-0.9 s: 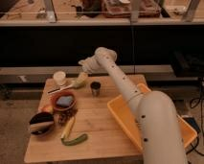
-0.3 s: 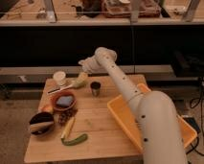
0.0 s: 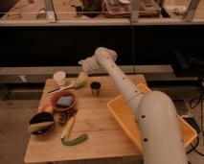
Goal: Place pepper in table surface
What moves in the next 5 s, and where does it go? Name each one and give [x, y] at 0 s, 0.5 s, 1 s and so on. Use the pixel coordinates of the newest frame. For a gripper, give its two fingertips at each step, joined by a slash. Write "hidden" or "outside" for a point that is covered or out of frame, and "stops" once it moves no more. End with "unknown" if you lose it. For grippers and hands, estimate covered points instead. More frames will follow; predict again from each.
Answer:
robot's right gripper: [77, 80]/[79, 64] [77, 80]/[79, 64] [77, 80]/[79, 64] [77, 83]/[77, 66] [78, 99]/[76, 81] [80, 116]/[78, 95] [80, 118]/[77, 97] [76, 132]/[74, 111] [78, 146]/[76, 123] [80, 148]/[78, 124] [81, 150]/[80, 126]

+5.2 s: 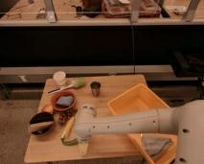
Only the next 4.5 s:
green chili pepper: [75, 141] [75, 141] [75, 141] [75, 140] [72, 135] [67, 133] [72, 132] [80, 136] [83, 143] [83, 144]
yellow corn cob: [68, 128] [68, 128] [68, 128] [70, 126] [71, 125] hidden [71, 124] stops
robot's right gripper: [81, 150]/[80, 127] [81, 147]/[80, 130] [81, 146]/[81, 131] [81, 142]/[81, 134] [77, 138]/[77, 134] [74, 133]/[74, 129] [79, 132]/[79, 129] [87, 137]/[87, 133] [89, 148]/[90, 135] [88, 155]/[90, 130]

